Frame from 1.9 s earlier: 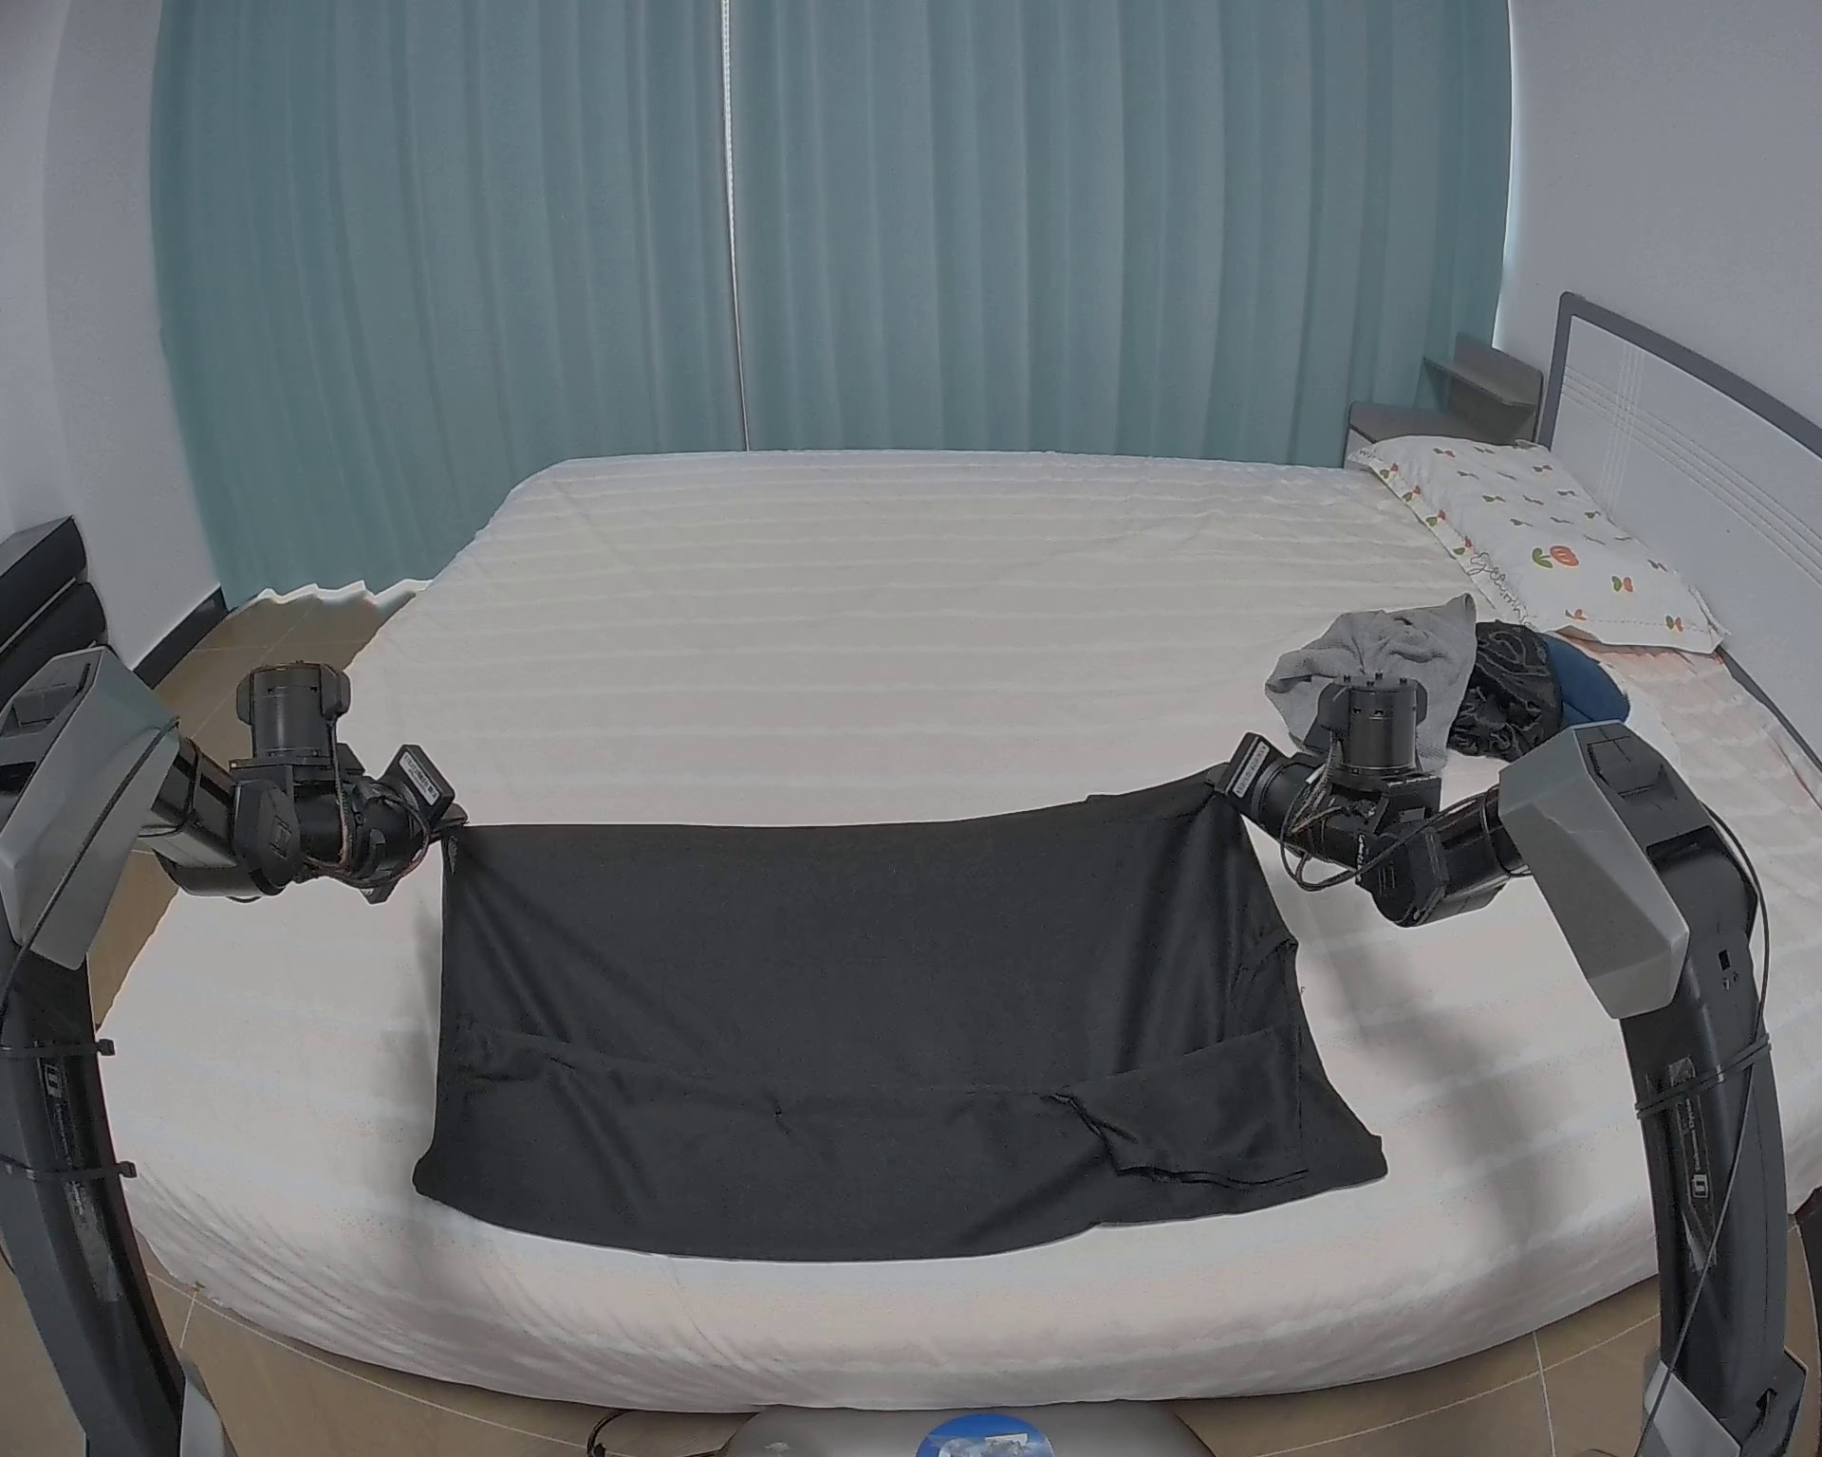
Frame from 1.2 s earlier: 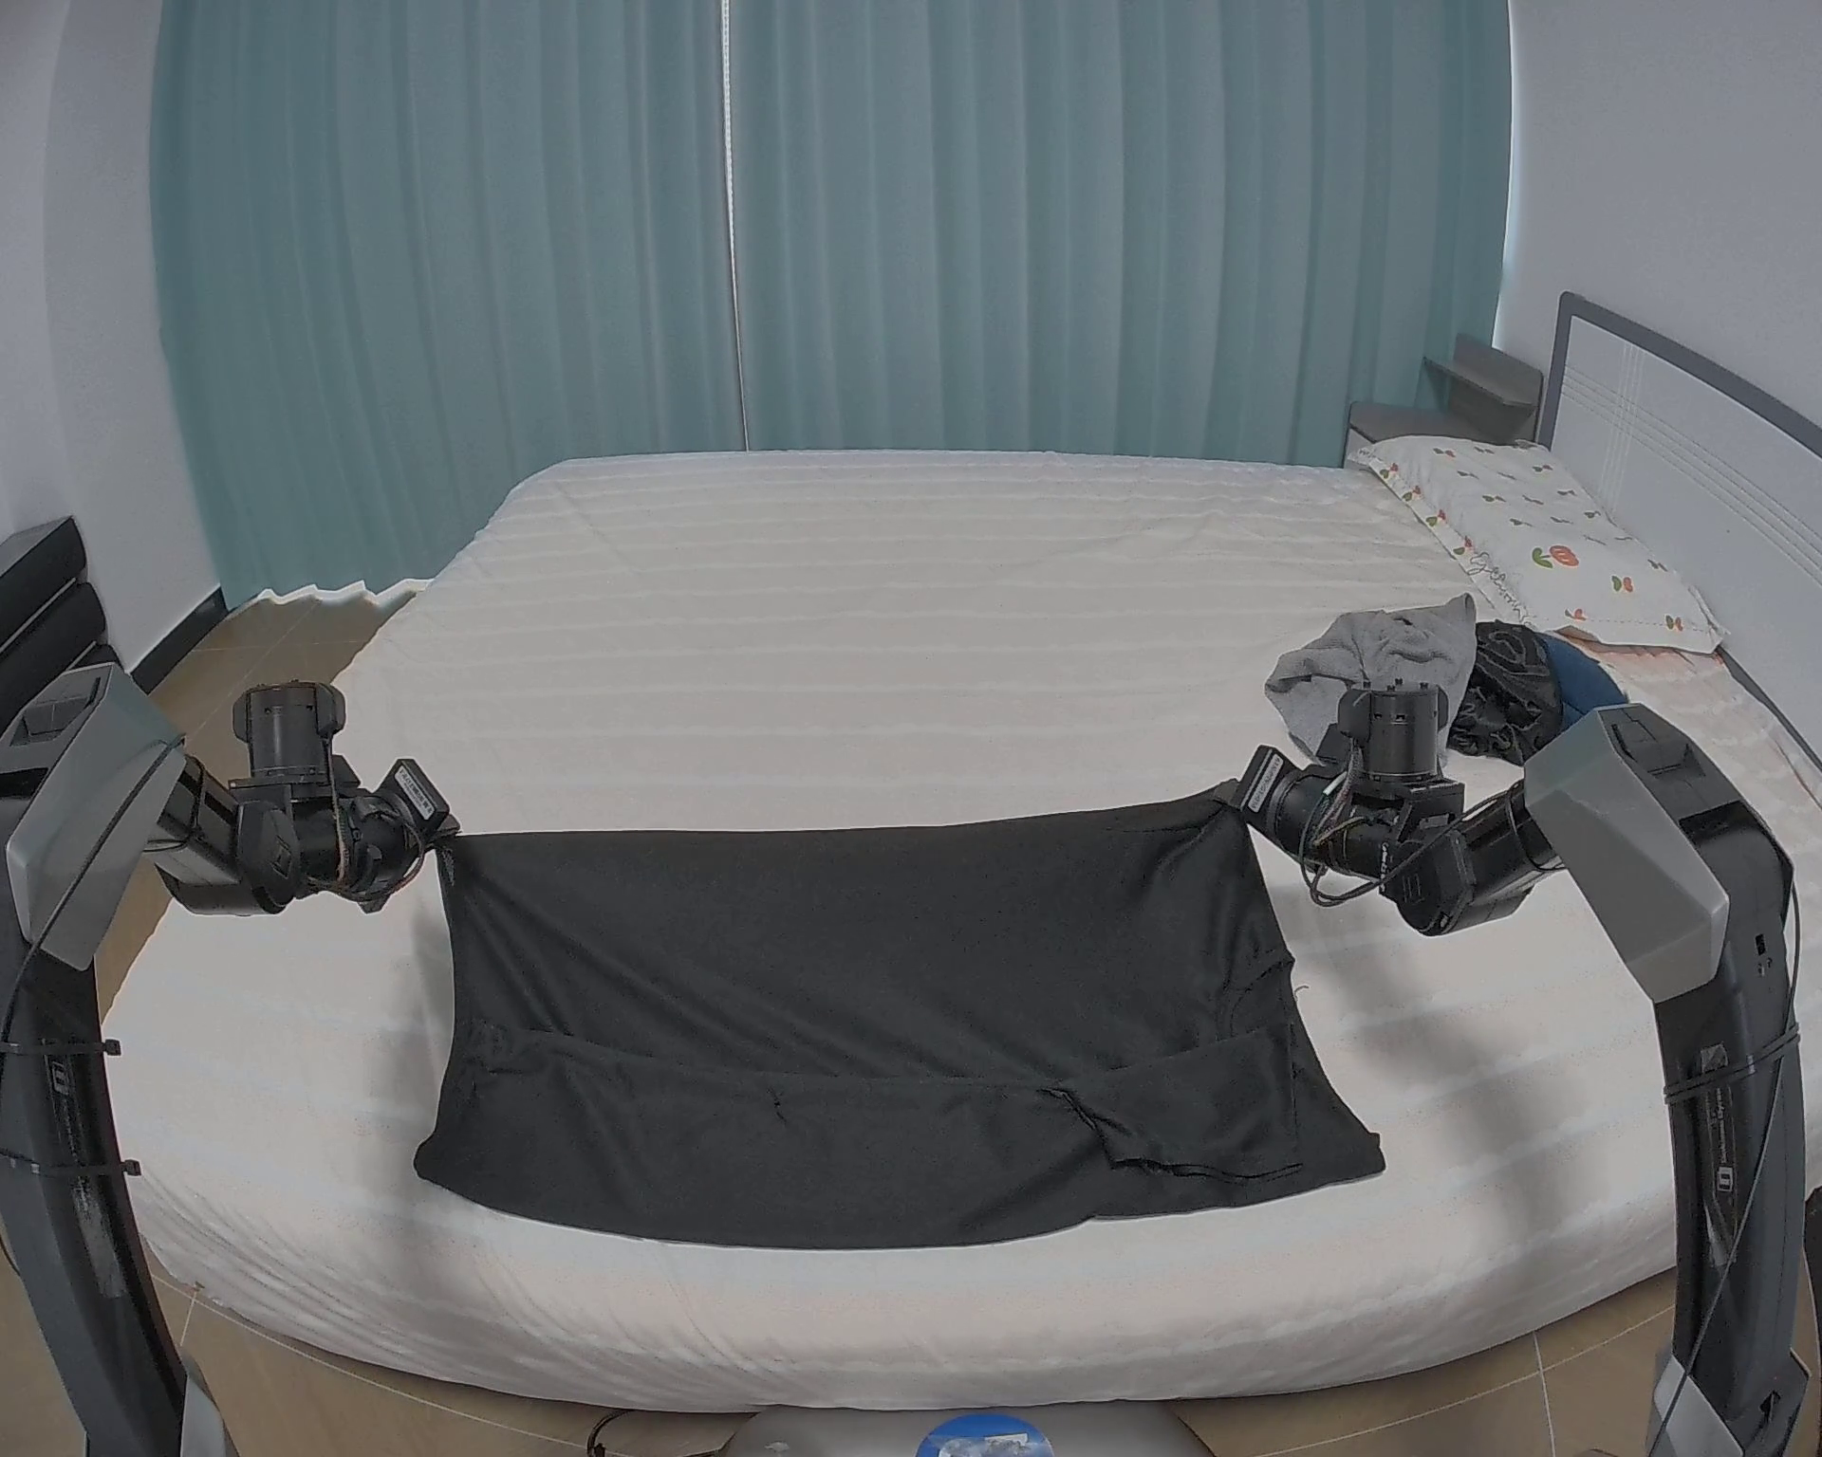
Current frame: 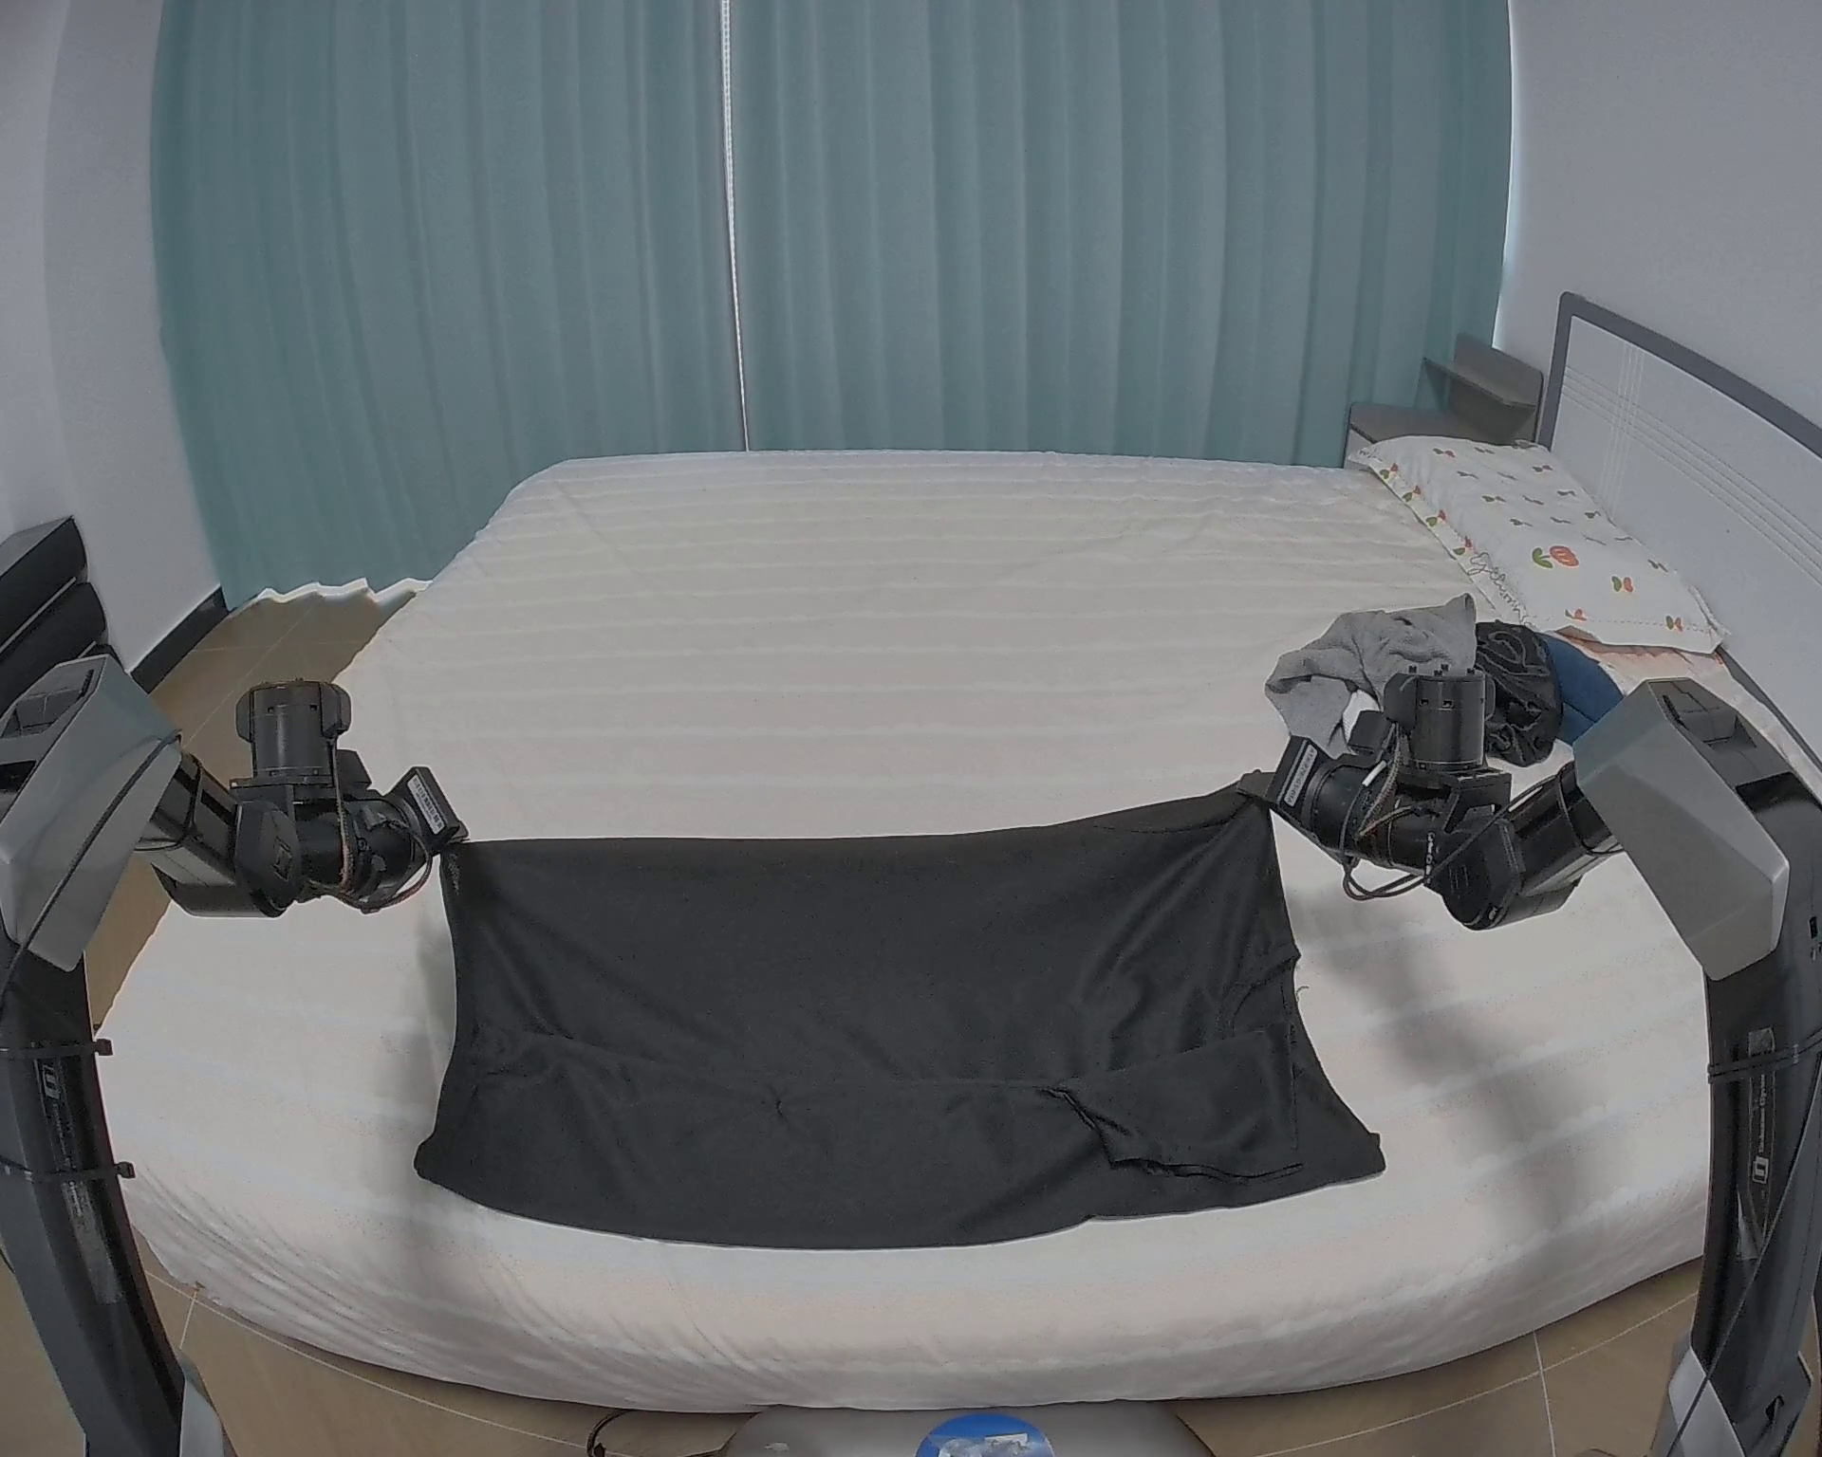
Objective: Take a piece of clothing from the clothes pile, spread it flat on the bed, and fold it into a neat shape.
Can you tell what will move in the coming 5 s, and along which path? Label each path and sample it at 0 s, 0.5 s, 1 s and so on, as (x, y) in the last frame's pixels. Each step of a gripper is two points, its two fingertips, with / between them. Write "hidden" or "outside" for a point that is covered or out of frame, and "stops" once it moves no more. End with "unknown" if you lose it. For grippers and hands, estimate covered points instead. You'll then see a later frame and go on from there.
black T-shirt: (897, 1027) (894, 1065) (901, 1091) stops
robot's left gripper: (459, 842)/(463, 838) (450, 910)/(455, 906) (459, 1002)/(464, 1000) (427, 1050)/(505, 1018) (414, 1003)/(494, 940) (437, 981)/(507, 909) (485, 965)/(489, 961) (467, 957)/(471, 953) (465, 956)/(469, 951) (448, 991)/(508, 910) (471, 995)/(536, 934)
robot's right gripper: (1256, 777)/(1260, 781) (1274, 851)/(1278, 853) (1275, 962)/(1280, 963) (1257, 984)/(1298, 995) (1252, 899)/(1324, 952) (1251, 904)/(1318, 968) (1244, 920)/(1305, 976) (1283, 937)/(1287, 940) (1281, 914)/(1313, 944) (1246, 894)/(1316, 961) (1244, 891)/(1314, 958)

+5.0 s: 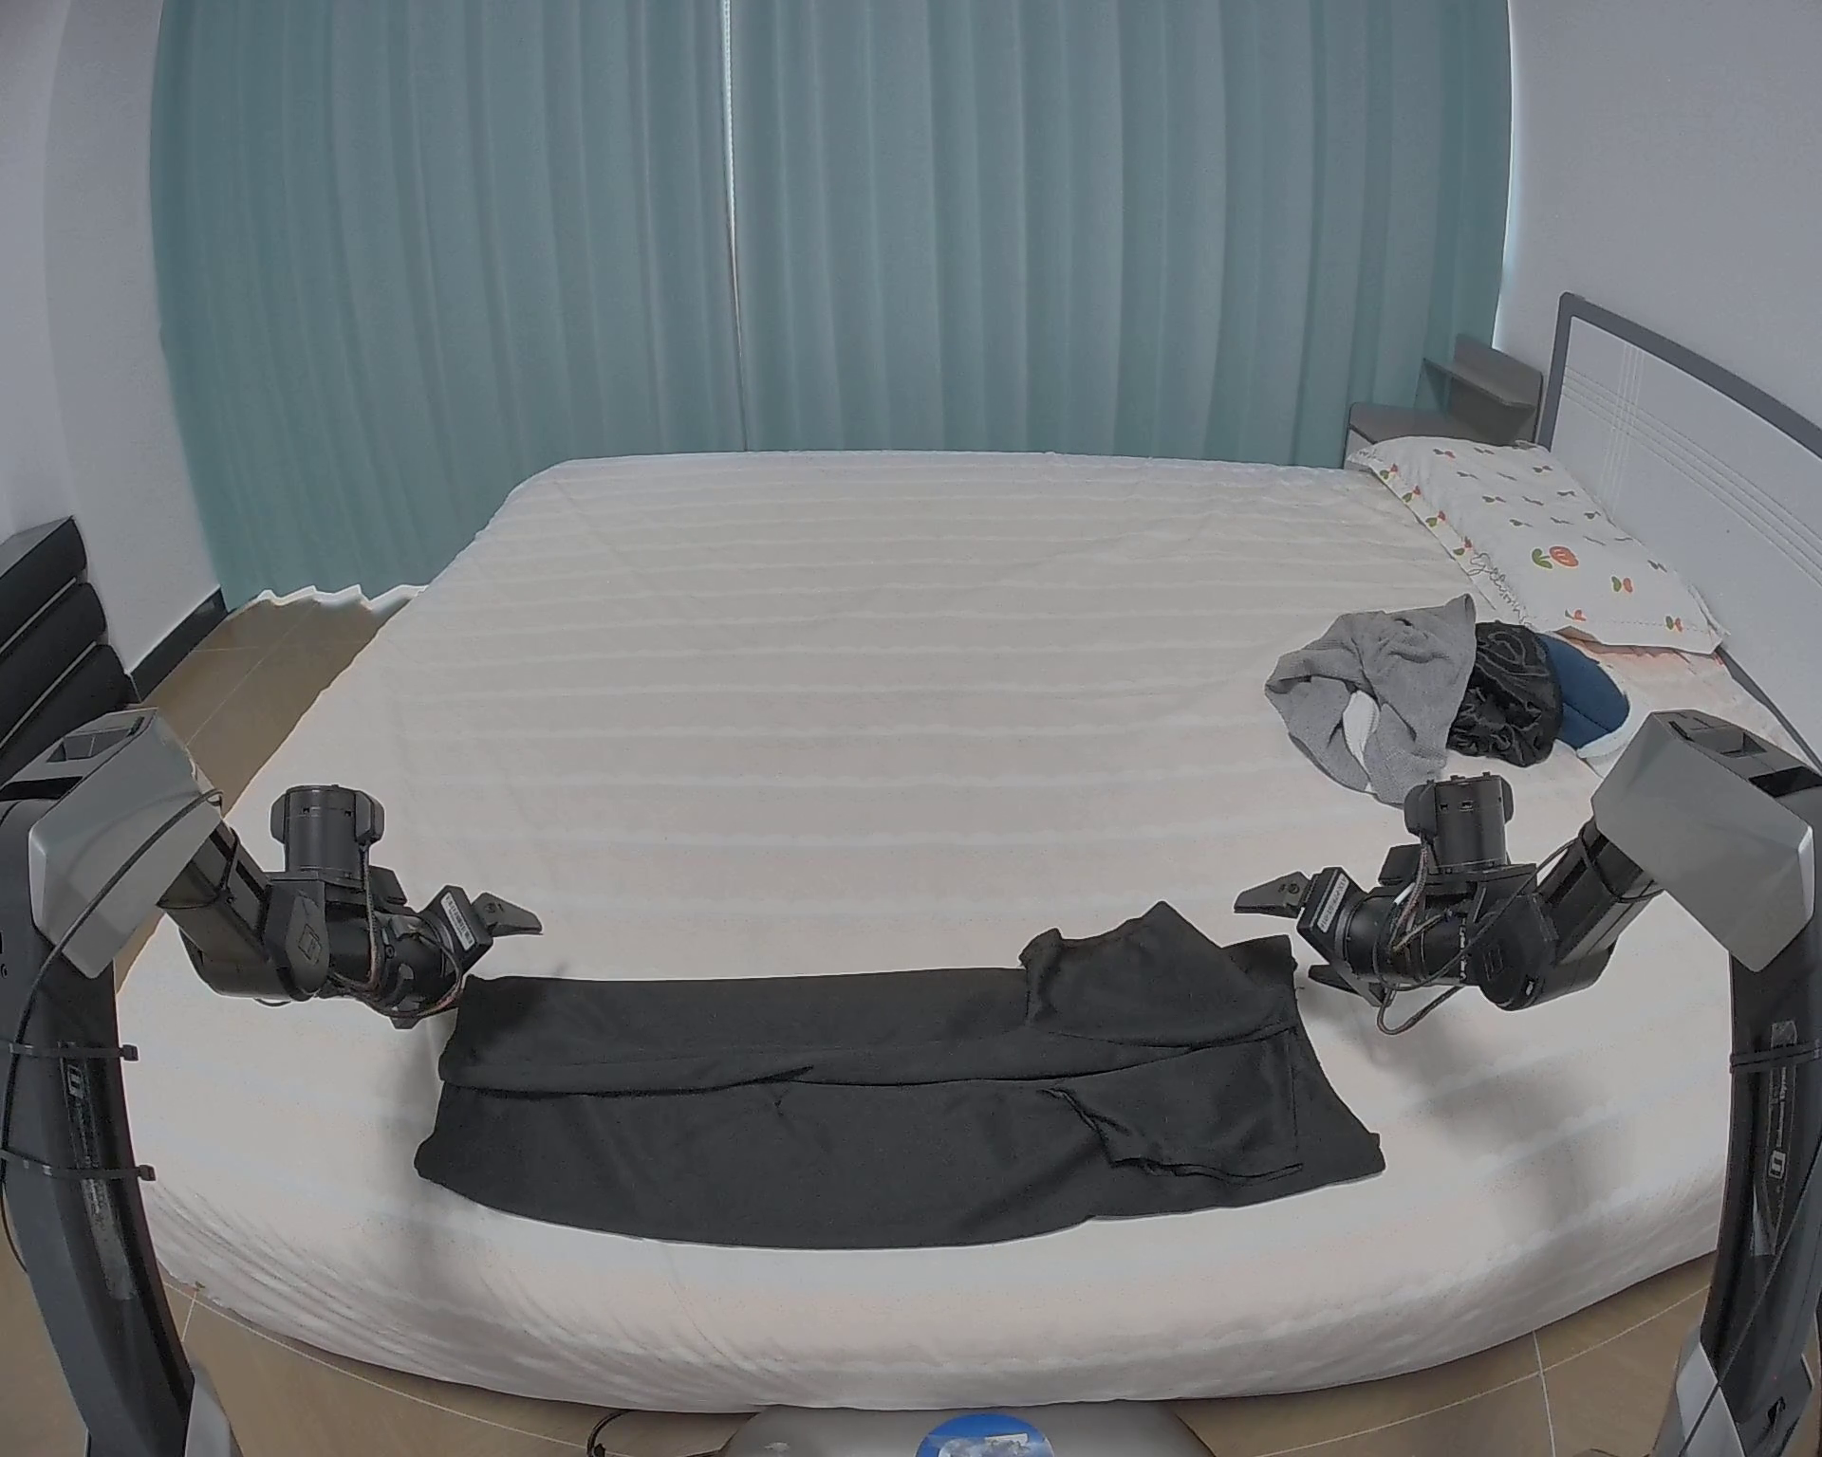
robot's left gripper: (471, 995)/(536, 934) (479, 976)/(483, 972) (466, 965)/(470, 960) (459, 961)/(462, 957) (459, 964)/(462, 959) (459, 965)/(463, 961) (460, 965)/(463, 960) (422, 992)/(478, 908) (424, 1070)/(483, 977) (454, 1048)/(491, 999) (464, 1013)/(468, 1008)
robot's right gripper: (1244, 891)/(1314, 958) (1246, 884)/(1316, 951) (1216, 858)/(1293, 920) (1175, 914)/(1261, 954) (1227, 964)/(1233, 966) (1262, 982)/(1266, 983) (1226, 964)/(1312, 1002) (1219, 950)/(1303, 1031) (1214, 980)/(1297, 1071) (1217, 982)/(1303, 1072) (1203, 963)/(1286, 1057)

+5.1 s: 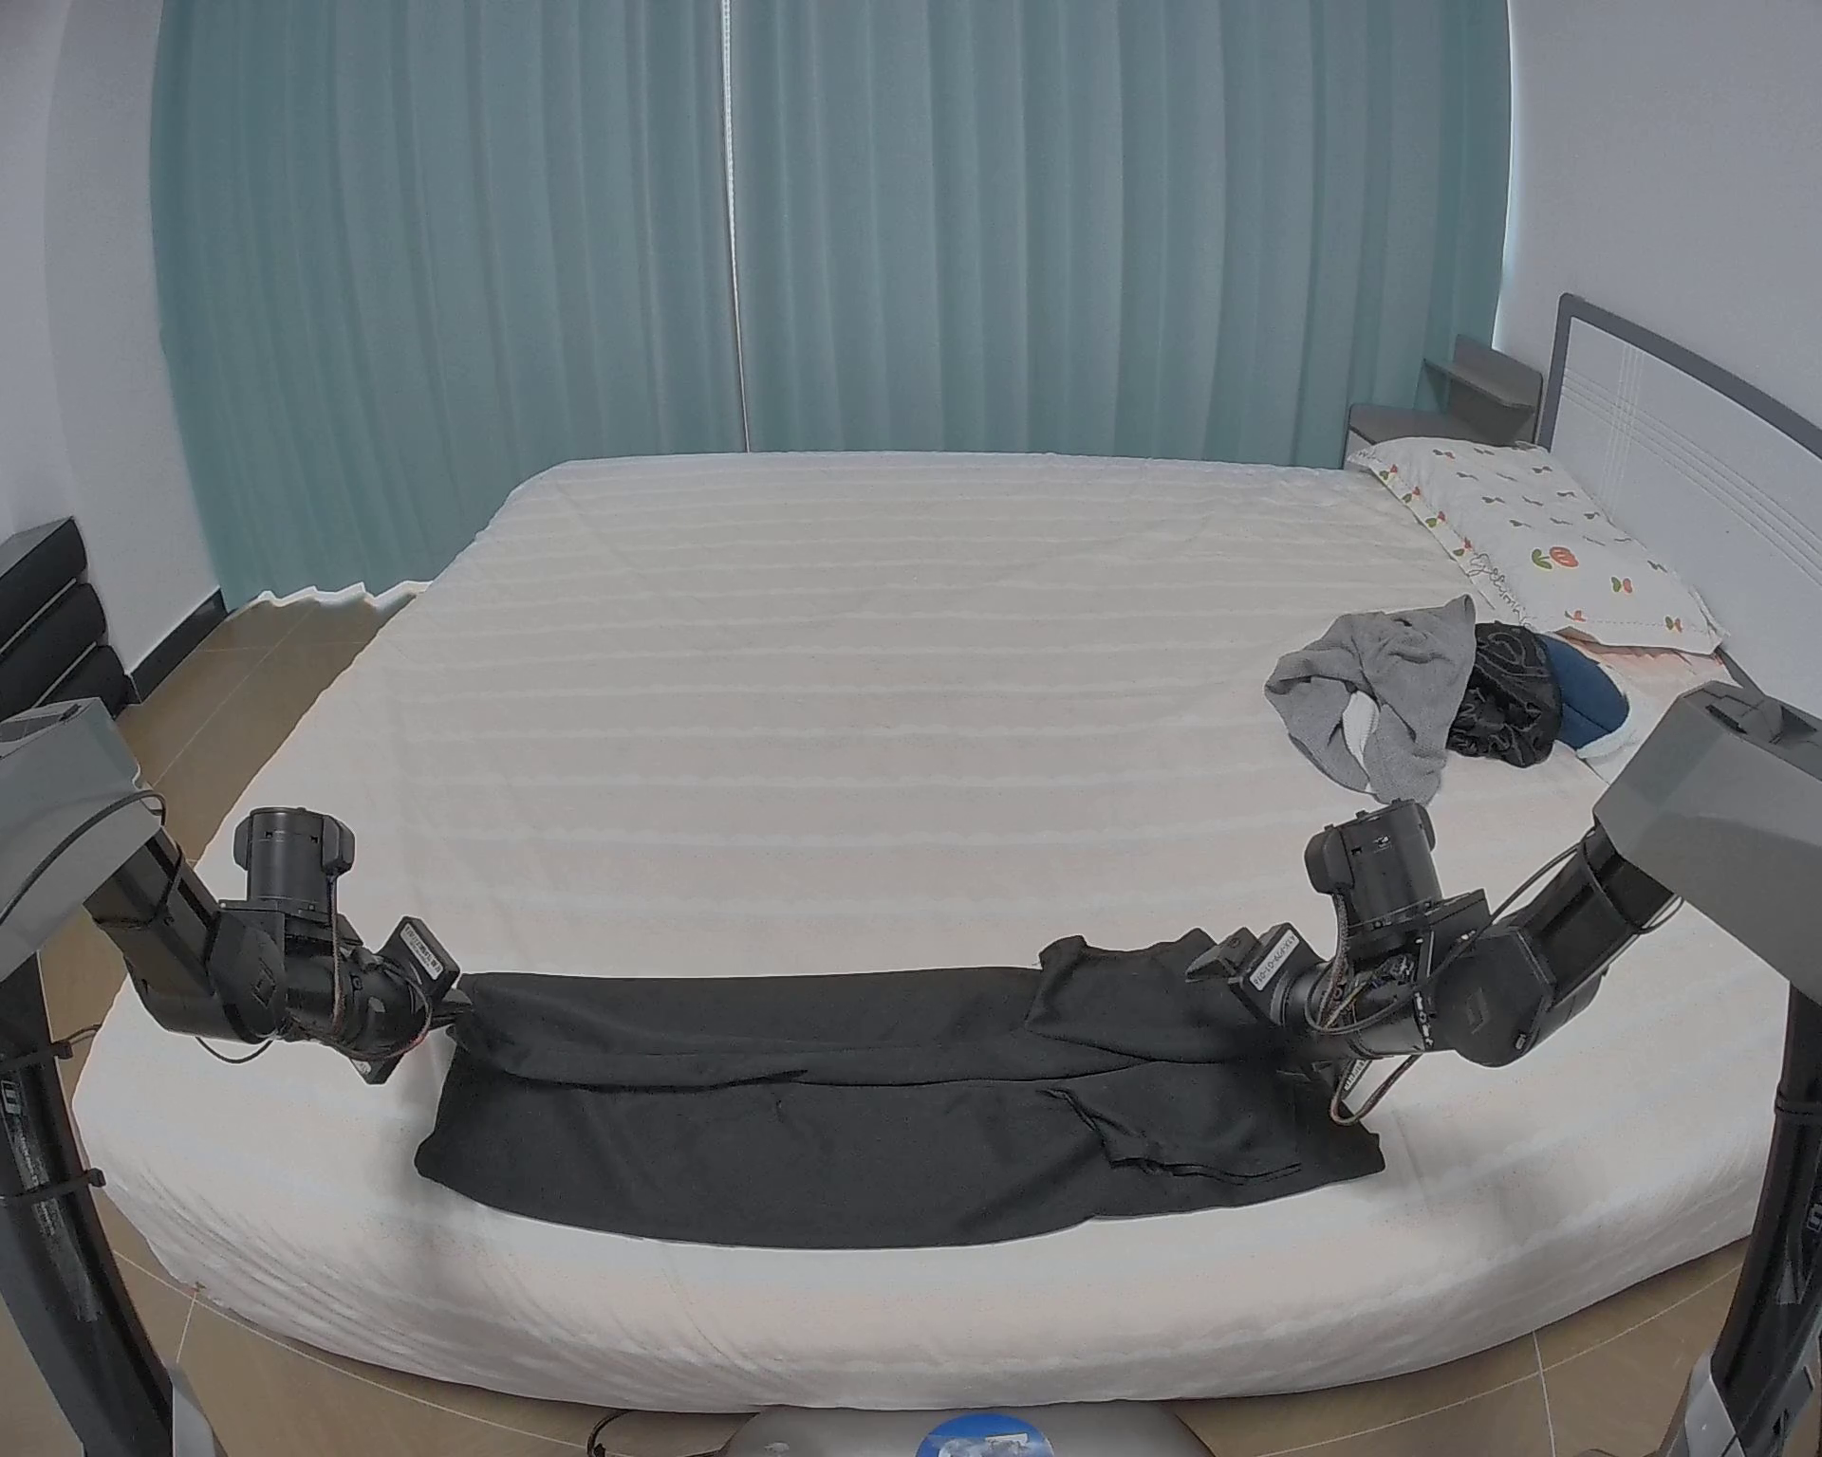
black T-shirt: (902, 1096) (901, 1094) (897, 1068) (895, 1051) (898, 1094) stops
robot's left gripper: (464, 1010)/(467, 1005) (461, 997)/(464, 992) (443, 903)/(446, 898) (429, 882)/(432, 876) (423, 1014)/(427, 1010) (440, 1041)/(445, 1037) (434, 1069)/(447, 1059) (389, 1050)/(471, 977) (452, 997)/(495, 949) (463, 978)/(467, 974) (445, 1014)/(507, 929)
robot's right gripper: (1199, 956)/(1281, 1050) (1240, 997)/(1244, 1002) (1254, 881)/(1258, 887) (1267, 864)/(1271, 869) (1257, 973)/(1262, 977) (1257, 996)/(1262, 1000) (1261, 1008)/(1276, 1017) (1242, 933)/(1330, 1010) (1264, 889)/(1326, 987) (1278, 888)/(1327, 986) (1290, 892)/(1330, 995)

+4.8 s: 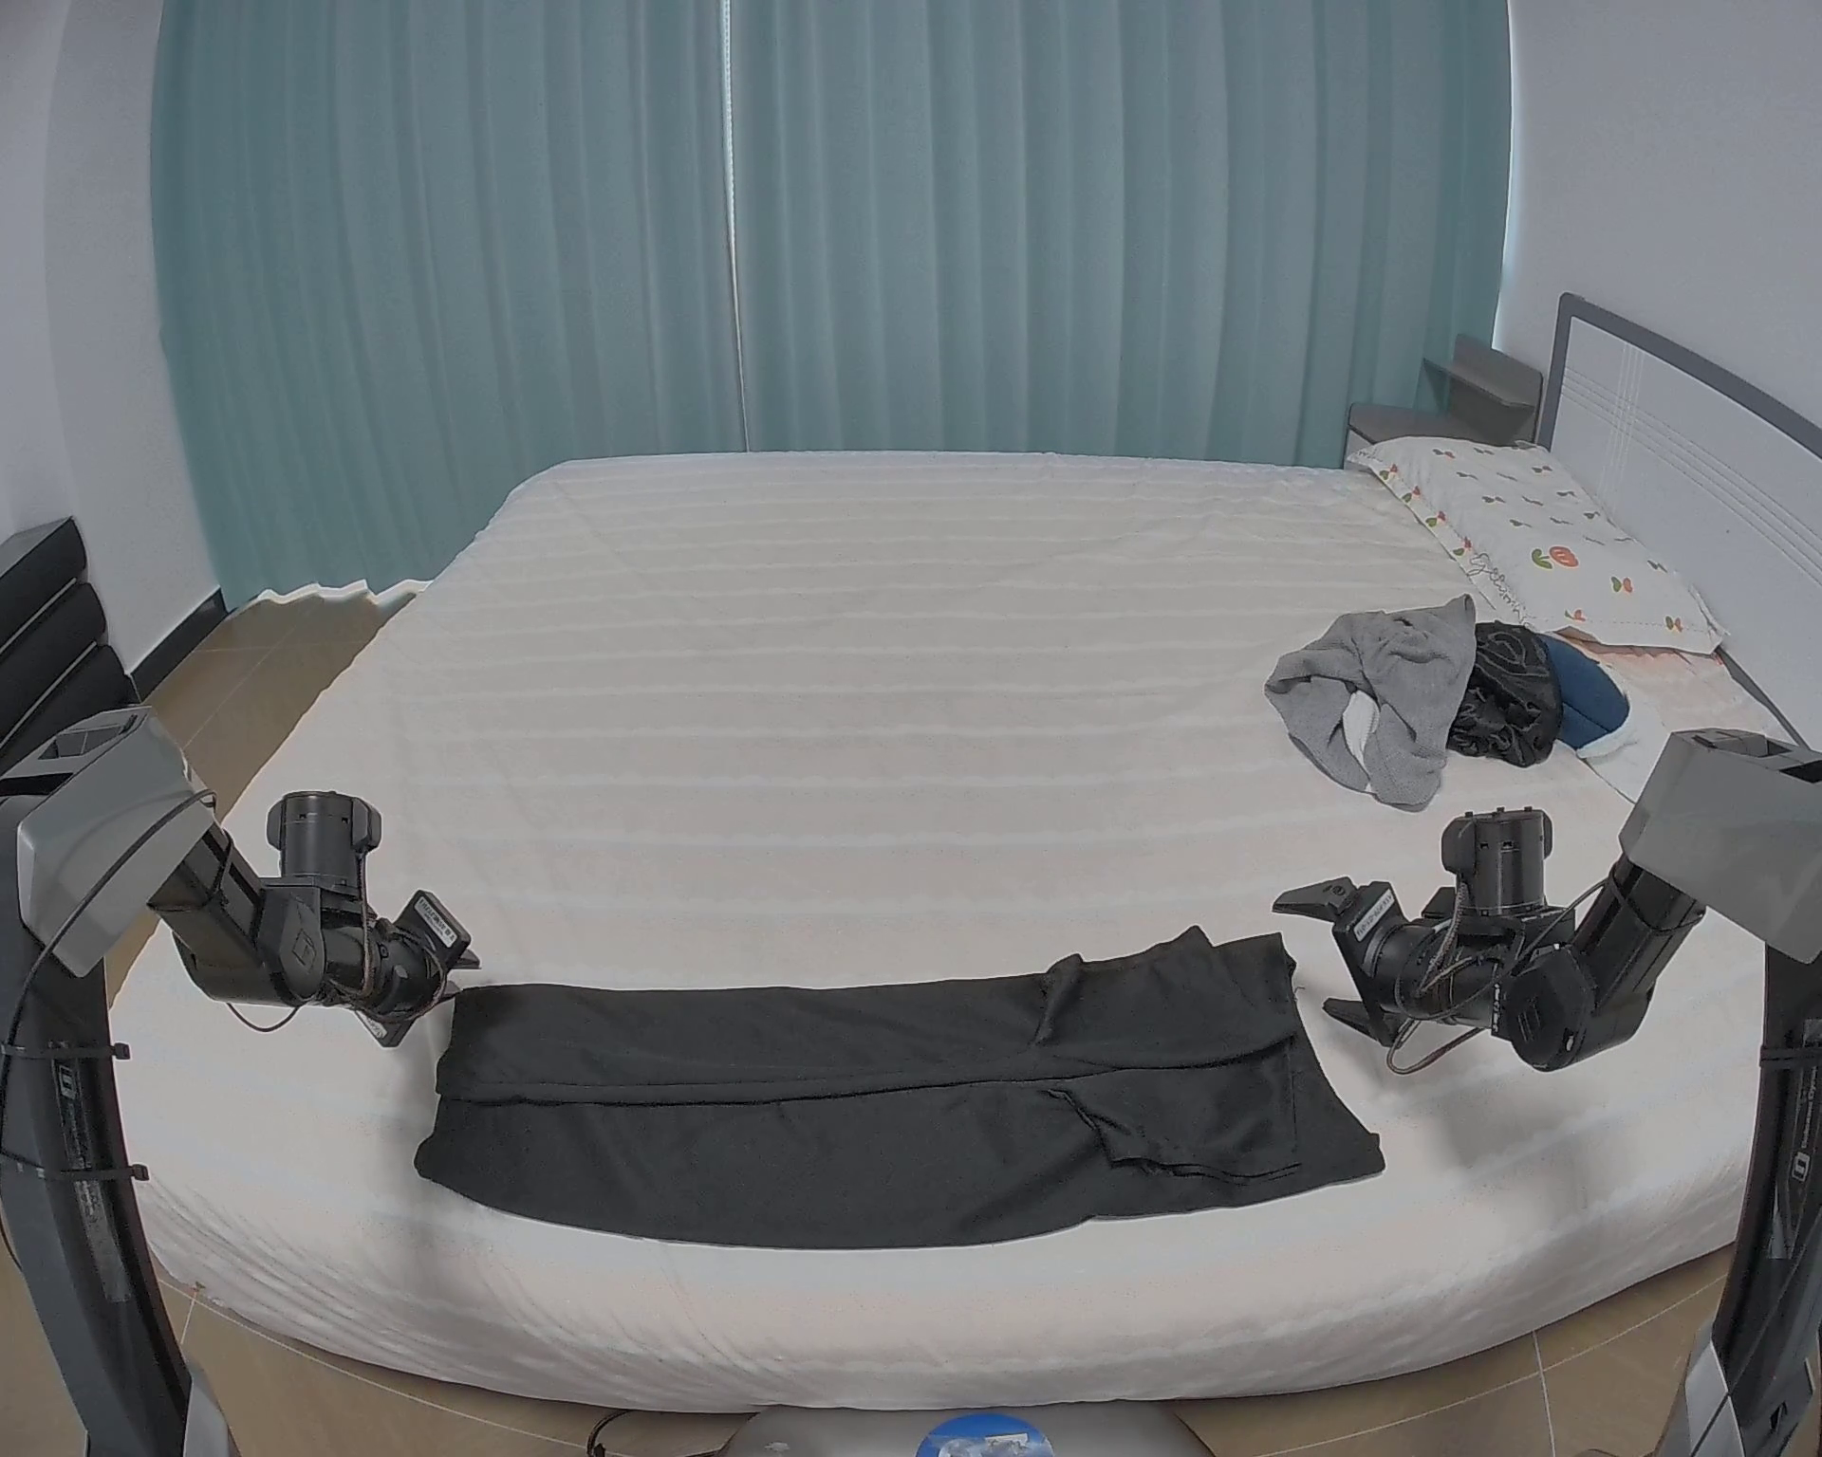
black T-shirt: (900, 1101) (900, 1101) (899, 1099) (897, 1096) (897, 1096) (897, 1096) (900, 1098) (901, 1086) (902, 1063) stops
robot's left gripper: (456, 995)/(485, 956) (458, 1003)/(498, 957) (463, 969)/(467, 965) (460, 953)/(463, 948) (461, 954)/(464, 949) (461, 955)/(464, 950) (434, 999)/(485, 909) (411, 1048)/(462, 956) (414, 1101)/(484, 1025) (451, 1094)/(455, 1090) (431, 1116)/(436, 1113)
robot's right gripper: (1285, 894)/(1331, 992) (1292, 884)/(1329, 987) (1283, 882)/(1324, 978) (1261, 889)/(1308, 975) (1285, 944)/(1288, 948) (1303, 929)/(1306, 934) (1298, 874)/(1336, 962) (1321, 901)/(1352, 991) stops

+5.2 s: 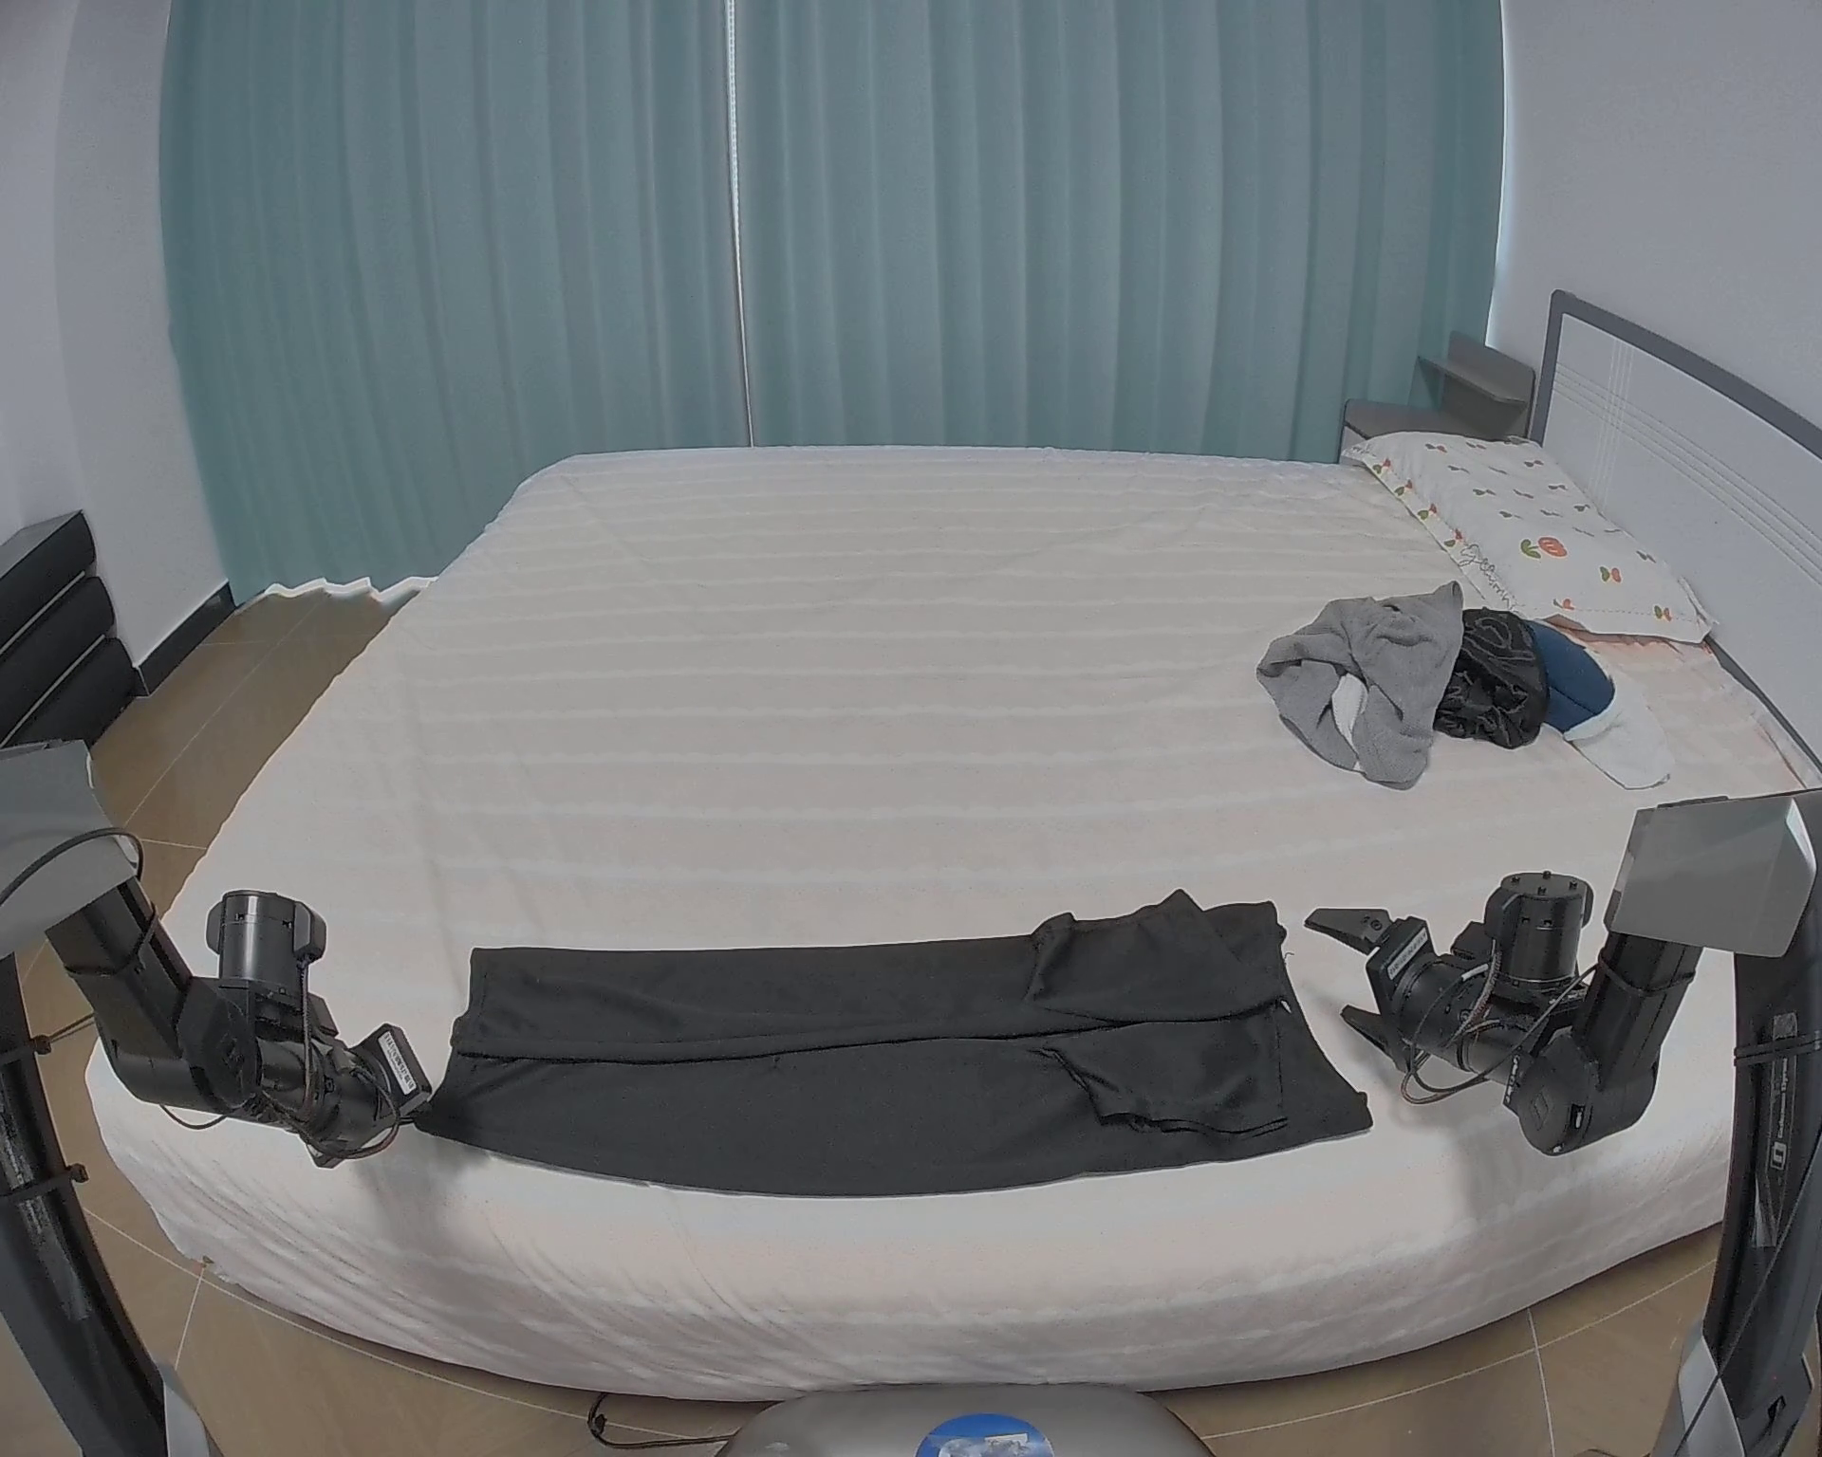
robot's left gripper: (421, 1113)/(426, 1110) (405, 1134)/(440, 1110) (390, 1077)/(471, 1009) (429, 1019)/(513, 973) (448, 1023)/(527, 971) (468, 983)/(542, 928) (463, 1028)/(544, 984) (460, 1048)/(546, 1017) (495, 1038)/(502, 1036) (485, 1001)/(492, 997) (489, 974)/(496, 970)

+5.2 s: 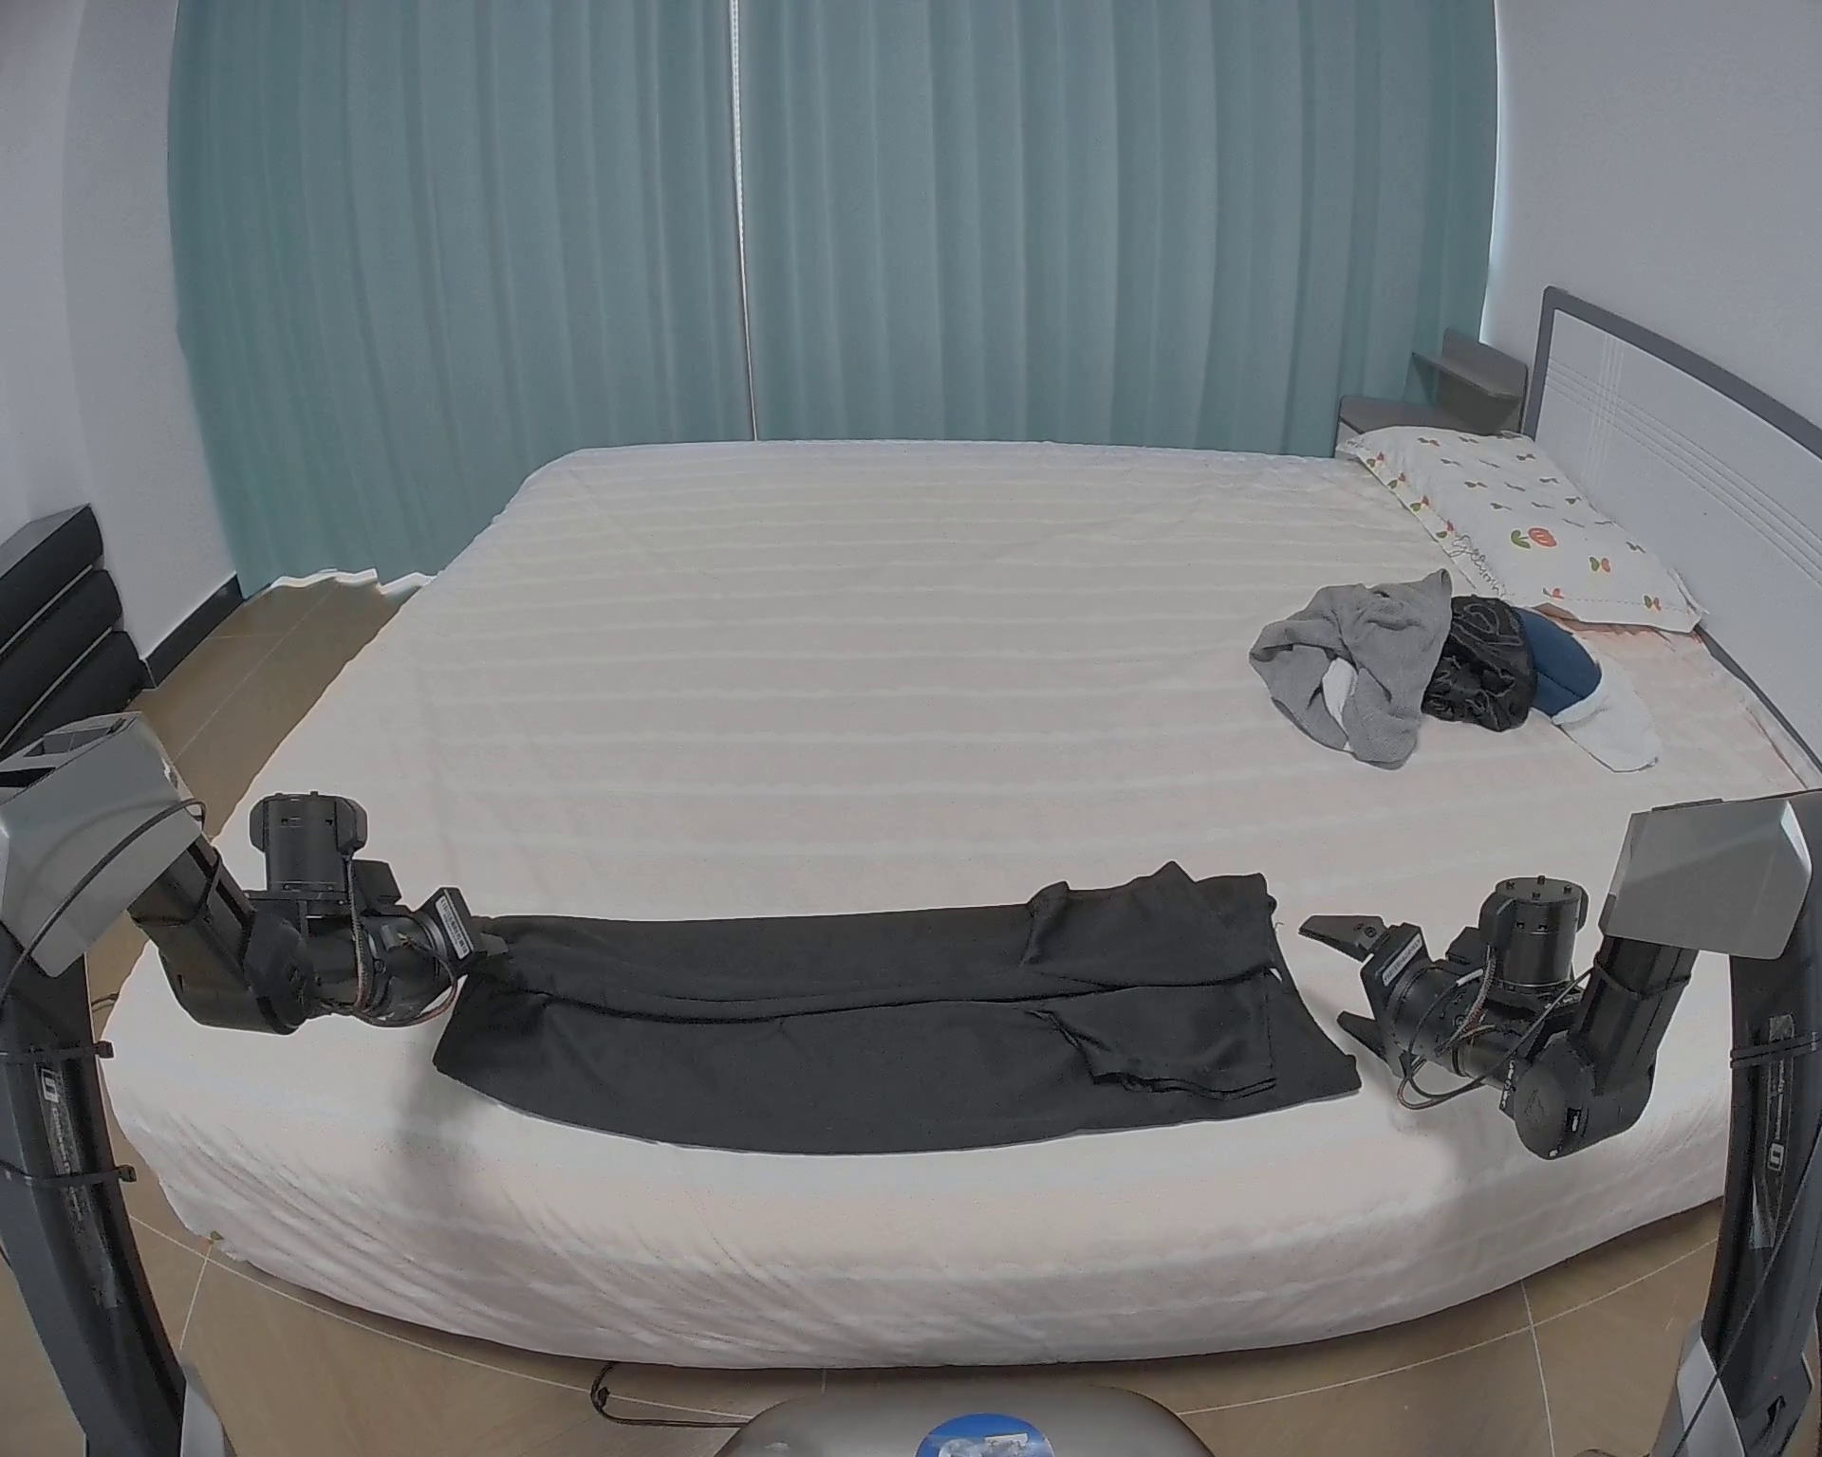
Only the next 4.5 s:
black T-shirt: (900, 1019) (880, 1013) (831, 1010) (765, 1008) (715, 1019) (720, 1030) (720, 1030) (766, 1027) (888, 1033) (1025, 1033)
robot's left gripper: (502, 952)/(507, 948) (528, 935)/(535, 930) (589, 876)/(596, 870) (682, 872)/(692, 866) (767, 896)/(777, 892) (775, 921)/(896, 862) (738, 932)/(848, 846) (651, 972)/(730, 863) (573, 995)/(630, 883) (566, 1006)/(621, 896)
robot's right gripper: (1311, 915)/(1345, 1004) (1311, 916)/(1345, 1005) (1311, 916)/(1345, 1005) (1311, 916)/(1345, 1005) (1310, 915)/(1344, 1004) (1310, 917)/(1345, 1005) (1310, 917)/(1345, 1005) (1290, 923)/(1332, 1009) (1143, 977)/(1244, 1029) (1065, 941)/(1193, 966)

